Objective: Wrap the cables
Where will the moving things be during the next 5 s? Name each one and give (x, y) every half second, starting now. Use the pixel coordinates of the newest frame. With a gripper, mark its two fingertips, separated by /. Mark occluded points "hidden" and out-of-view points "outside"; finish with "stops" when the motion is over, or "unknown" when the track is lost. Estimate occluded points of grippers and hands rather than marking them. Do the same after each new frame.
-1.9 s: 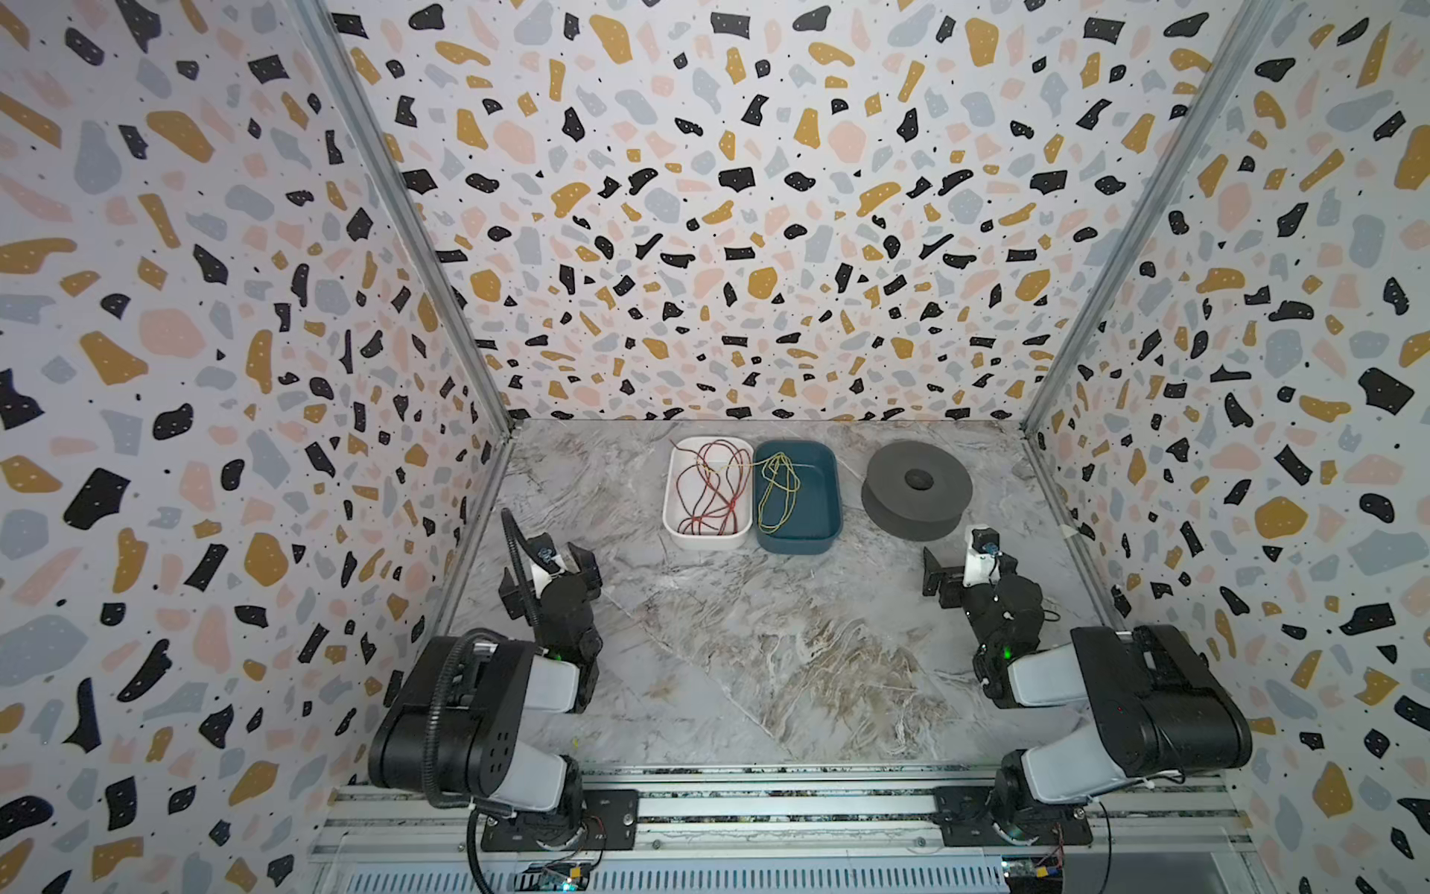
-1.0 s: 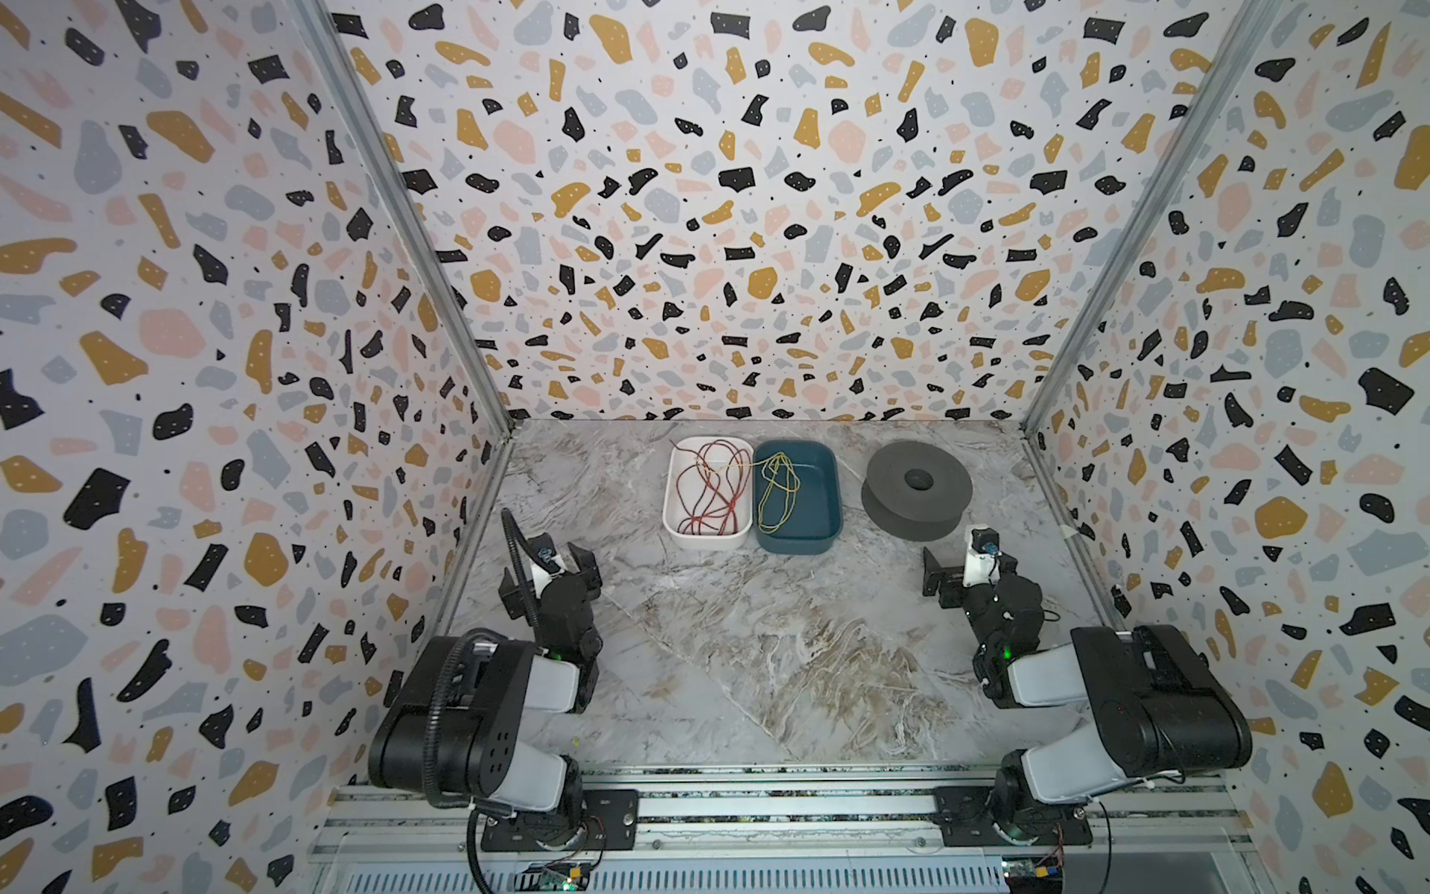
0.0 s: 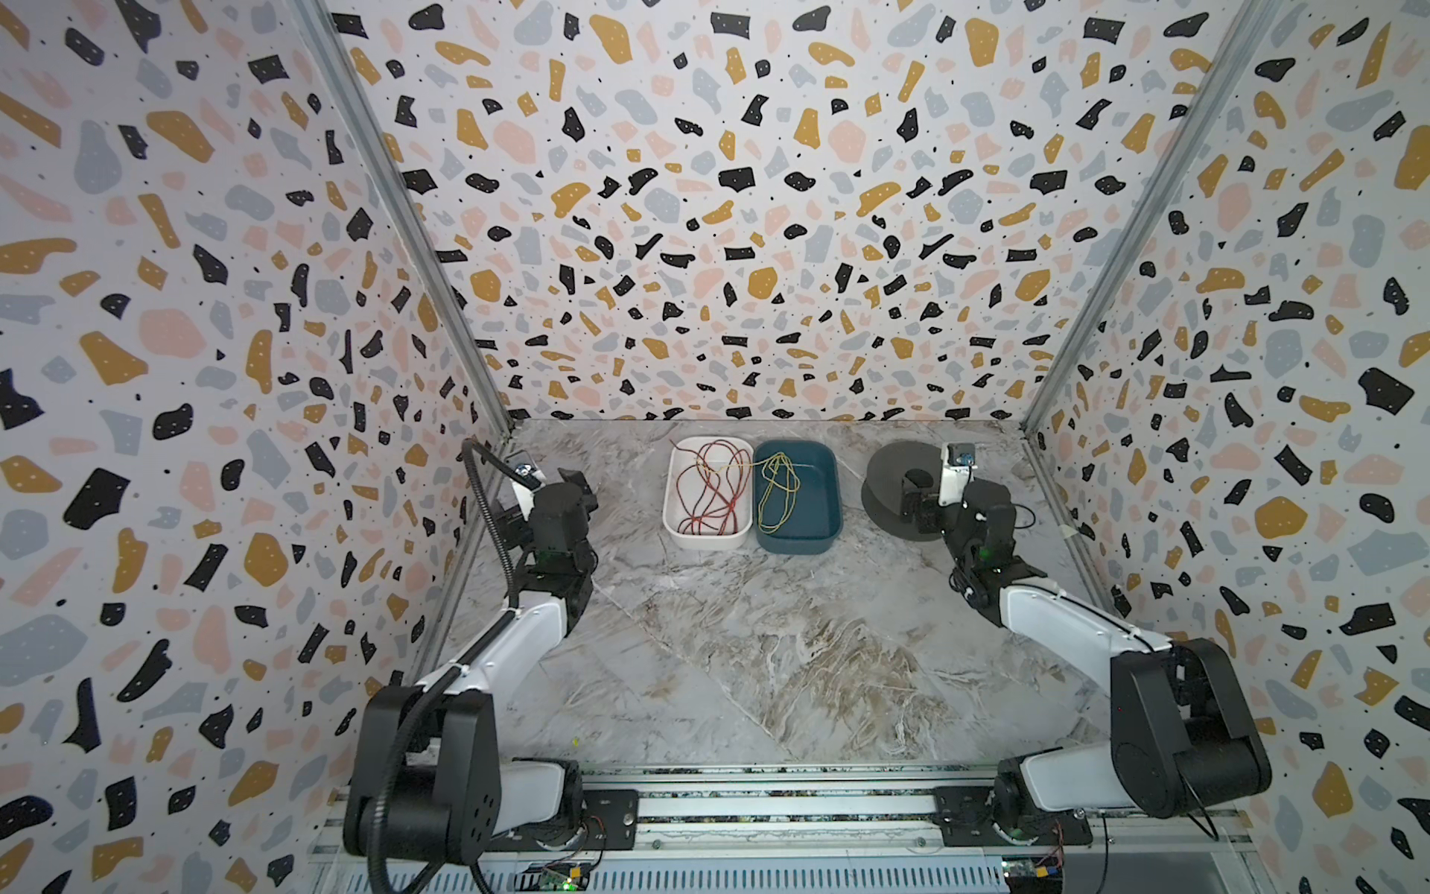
yellow cable: (777, 485) (777, 485) (777, 485) (779, 484) (785, 483) (793, 443) (792, 440) (782, 484) (782, 501) (782, 503) (783, 513)
robot's left gripper: (501, 499)/(557, 470) (568, 507)/(623, 489) (604, 518)/(659, 510) (608, 519)/(664, 514) (608, 521)/(664, 515) (609, 519)/(664, 514) (636, 514)/(679, 512) (705, 534)/(736, 544) (739, 555)/(760, 567) (743, 544)/(743, 545) (717, 549)/(717, 549)
robot's right gripper: (907, 477)/(962, 475) (832, 464)/(870, 466) (784, 478)/(803, 493) (777, 478)/(788, 493) (781, 478)/(781, 478) (792, 443)/(792, 443) (806, 460)/(806, 460) (798, 511)/(798, 511) (794, 524)/(794, 524) (793, 525)/(794, 525) (803, 542)/(803, 542)

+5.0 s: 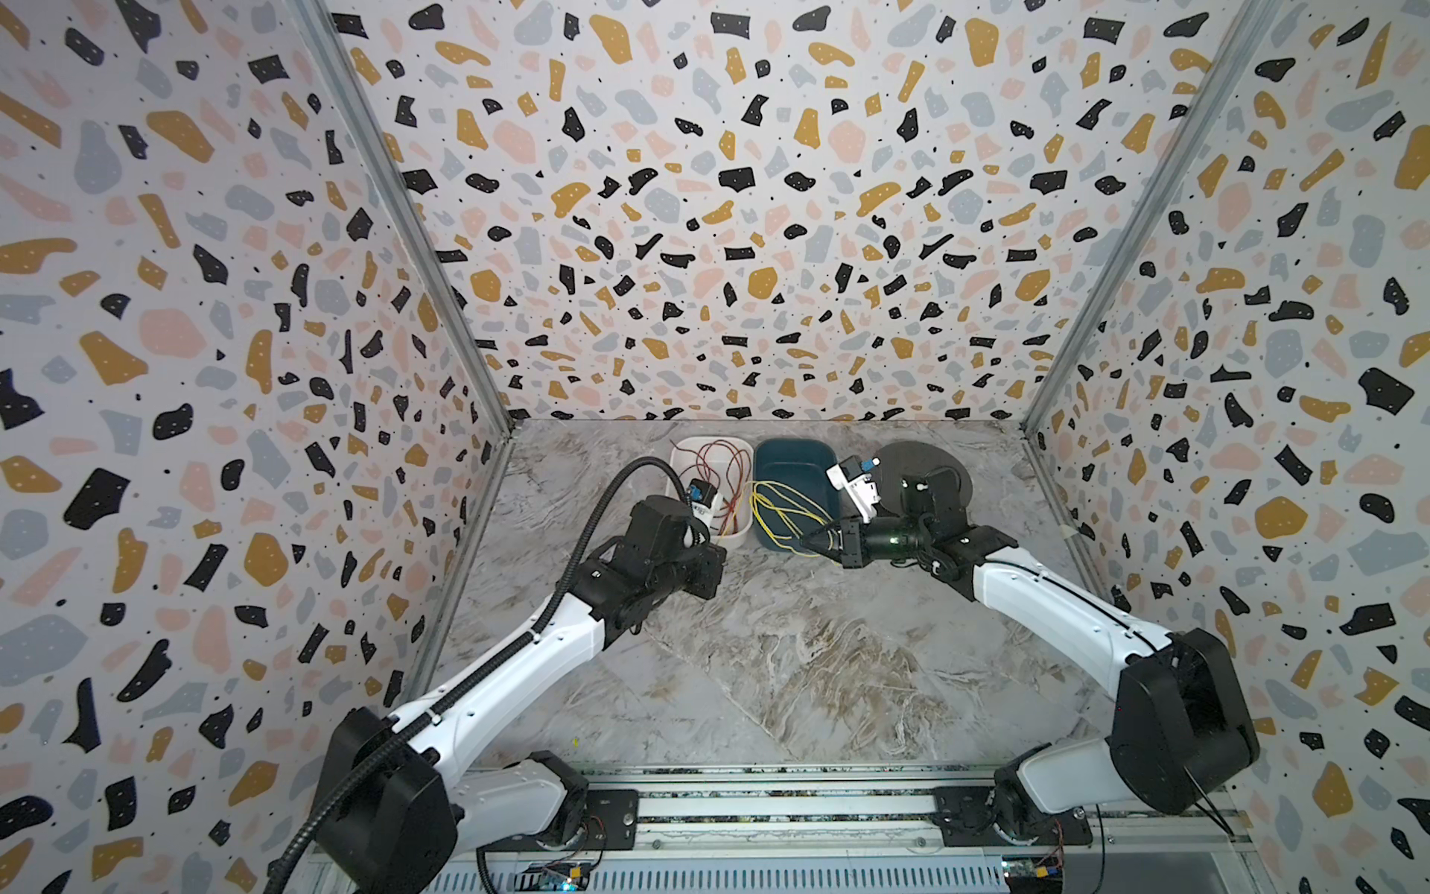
yellow cable: (782, 512) (793, 525) (812, 515) stops
robot's left gripper: (720, 548)/(720, 548) (660, 540)/(660, 540) (605, 543)/(605, 543) (594, 539)/(594, 539) (620, 538)/(620, 538) (627, 537)/(627, 537) (637, 530)/(637, 530) (651, 523)/(651, 523) (657, 527)/(657, 527) stops
robot's right gripper: (802, 539)/(802, 539) (817, 548)/(817, 548) (877, 546)/(877, 546) (888, 565)/(889, 565) (855, 585)/(868, 589) (850, 566)/(870, 567) (849, 512)/(870, 512) (876, 507)/(894, 512) (842, 532)/(860, 529) (831, 530)/(848, 522) (826, 523)/(830, 521)

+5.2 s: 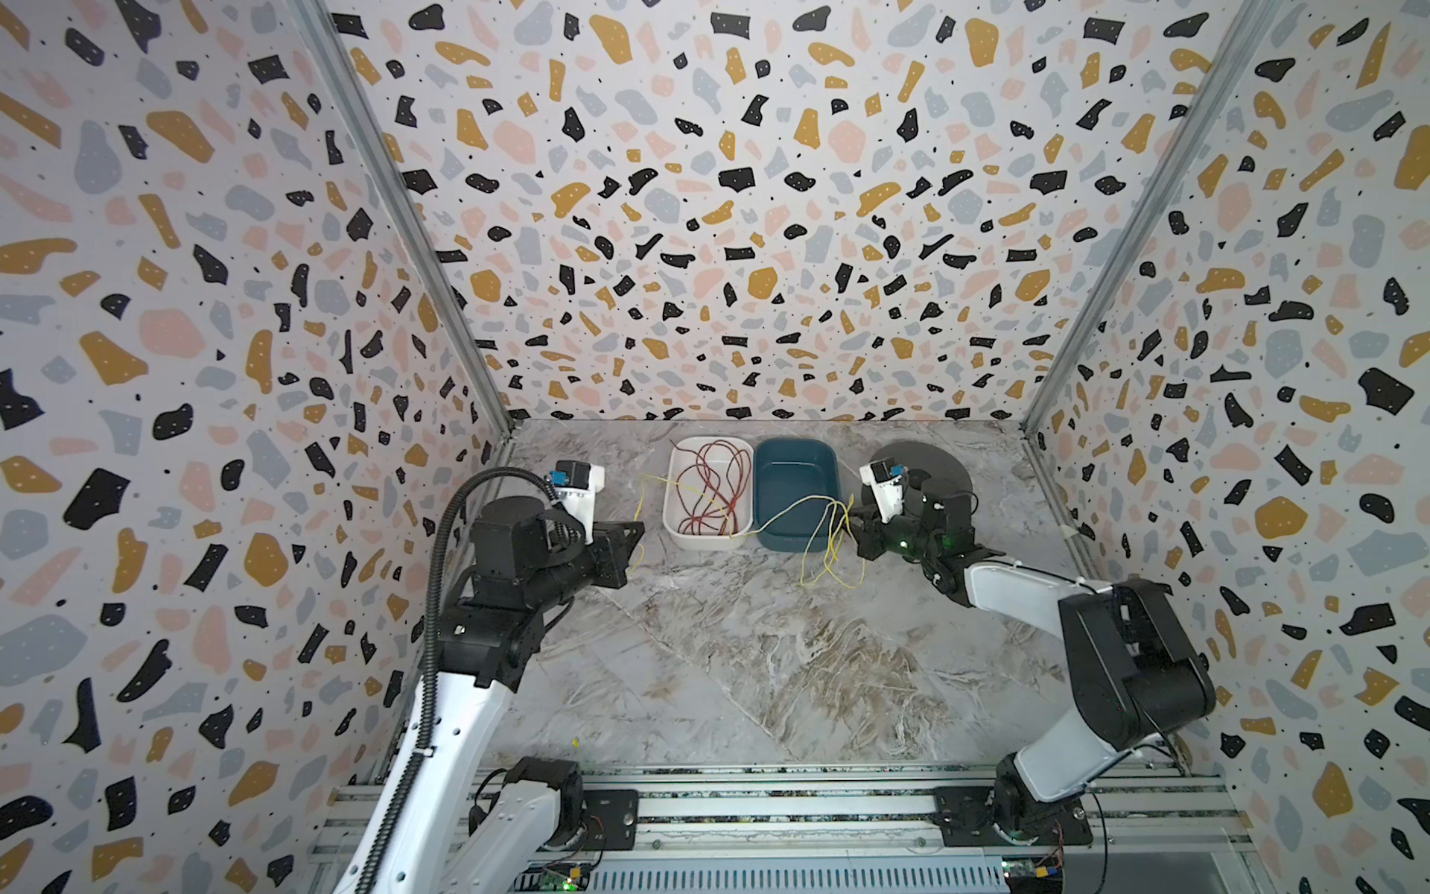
yellow cable: (804, 516) (804, 501) (804, 501) (799, 487) (789, 481) (771, 487) (754, 491) (735, 490) (713, 492) (703, 496) (702, 492)
robot's left gripper: (643, 526)/(643, 526) (594, 476)/(594, 476) (501, 433)/(501, 433) (457, 433)/(457, 433) (429, 428)/(429, 428) (417, 414)/(417, 414) (441, 443)/(441, 443) (451, 458)/(451, 458) stops
robot's right gripper: (835, 514)/(836, 514) (928, 521)/(928, 521) (1004, 544)/(1004, 545) (1070, 539)/(1070, 540) (1072, 550)/(1072, 551) (1035, 537)/(1041, 550) (949, 521)/(980, 547) (834, 558)/(877, 558) (795, 569)/(827, 573) (797, 563)/(820, 568) (802, 558)/(817, 562)

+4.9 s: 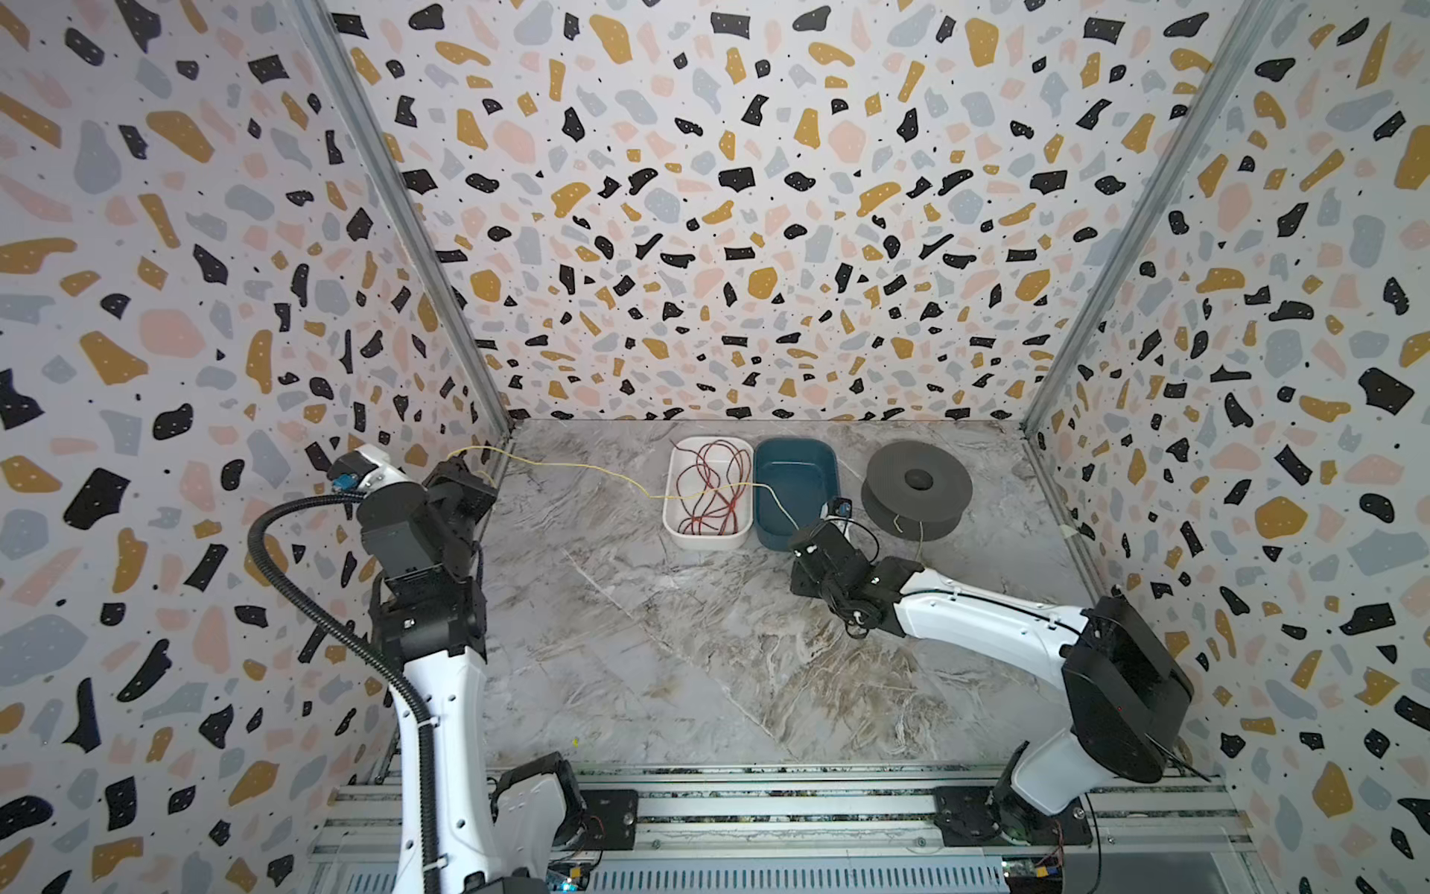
yellow cable: (702, 492) (702, 495) (702, 496) (703, 500) (719, 516) (755, 521) (775, 499) (790, 492) (797, 498) (792, 503) (780, 497)
robot's left gripper: (457, 460)/(457, 460) (457, 461)/(457, 461) (459, 462)/(459, 462) (460, 462)/(460, 462) (467, 492)/(486, 466) (512, 529)/(533, 490) (623, 491)/(628, 462) (730, 509)/(730, 483) (766, 507)/(767, 485) (768, 496)/(769, 489) (758, 483)/(758, 483)
robot's right gripper: (804, 558)/(818, 561) (791, 546)/(816, 553) (796, 549)/(813, 555) (800, 553)/(805, 555) (817, 552)/(817, 552) (850, 535)/(850, 535) (839, 518)/(840, 518) (821, 503)/(821, 503) (804, 502)/(804, 502) (792, 509)/(792, 509) (793, 513)/(793, 512)

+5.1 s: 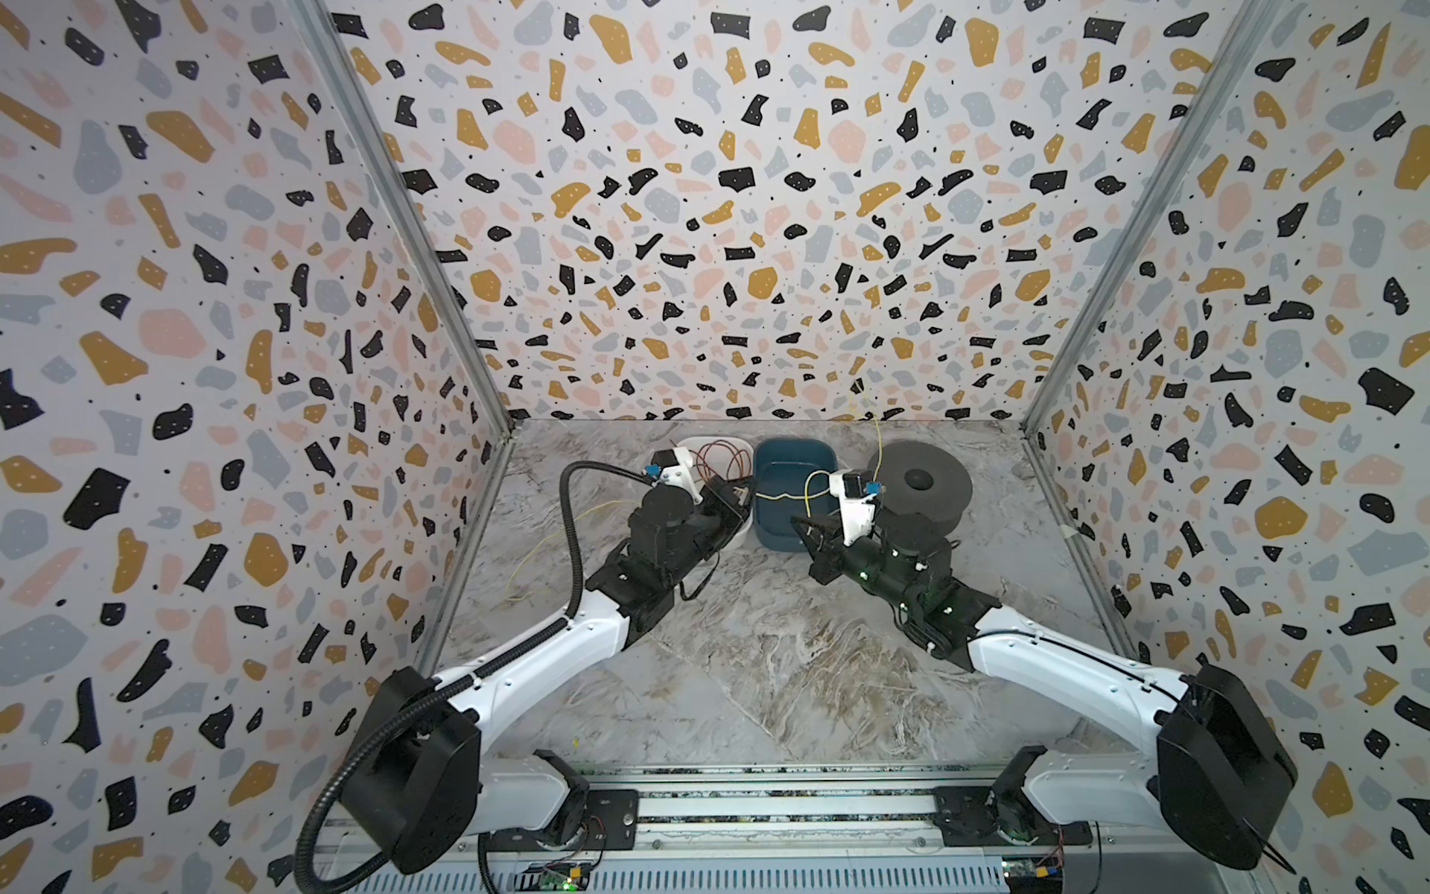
yellow cable: (777, 496) (758, 486) (753, 489) (755, 522) (753, 542) (766, 576) (771, 588) (779, 596) (784, 610) stops
robot's left gripper: (752, 477)/(752, 477) (696, 455)/(696, 455) (710, 465)/(710, 465) (726, 502)/(726, 502) (706, 521)/(706, 521) (718, 540)/(718, 540) (720, 559)/(723, 558) (705, 570)/(730, 563) (691, 571)/(730, 562) (685, 558)/(724, 549) (656, 540)/(695, 528)
robot's right gripper: (794, 516)/(794, 516) (816, 522)/(816, 521) (875, 513)/(875, 513) (890, 564)/(890, 564) (892, 590)/(919, 596) (895, 553)/(927, 565) (895, 540)/(927, 553) (909, 528)/(939, 543) (939, 521)/(962, 547) (948, 506)/(963, 534) (955, 495)/(961, 515)

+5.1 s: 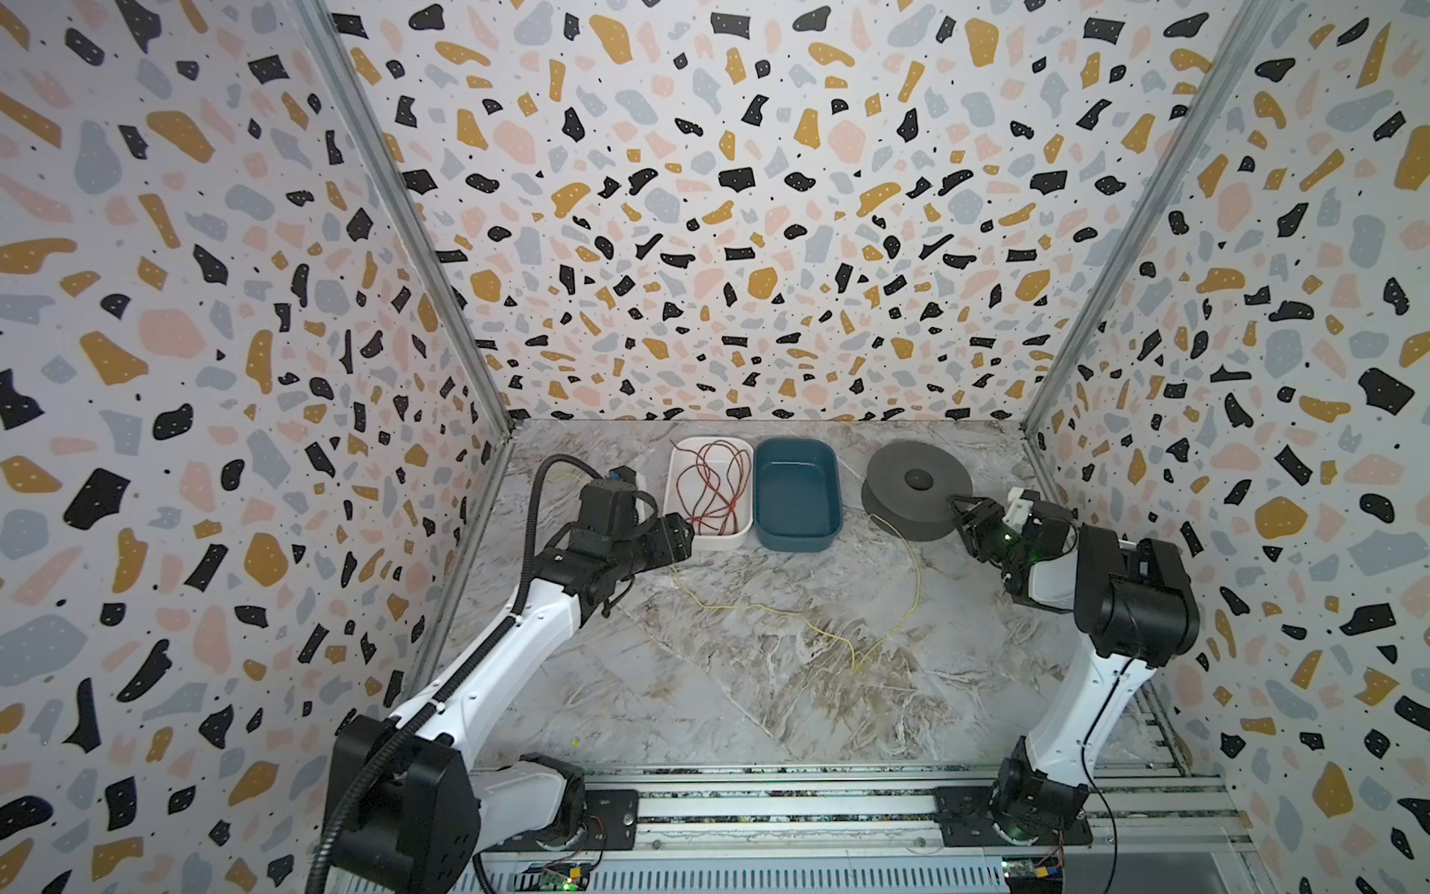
yellow cable: (784, 612) (784, 612) (784, 612) (784, 612) (784, 612) (784, 612) (784, 614) (783, 628) (775, 656) (757, 688) (757, 688)
gray spool: (916, 489) (916, 487) (923, 479) (934, 461) (924, 459) (894, 474) (868, 490) (848, 511) (818, 548) (796, 592) (777, 586)
robot's left gripper: (652, 538)/(691, 526) (630, 532)/(667, 519) (589, 510)/(625, 492) (551, 501)/(579, 476) (556, 483)/(576, 455) (569, 479)/(579, 457) (574, 466)/(576, 462) (576, 489)/(576, 489) (574, 523)/(574, 523) (575, 545)/(575, 545) (581, 548)/(581, 548)
robot's right gripper: (956, 495)/(961, 513) (955, 492)/(957, 502) (962, 469)/(962, 470) (955, 446)/(956, 447) (943, 439)/(944, 440) (897, 460)/(898, 460) (876, 480)/(877, 480) (854, 493)/(855, 493) (806, 540)/(807, 539) (772, 575)/(774, 575) (752, 564)/(754, 564)

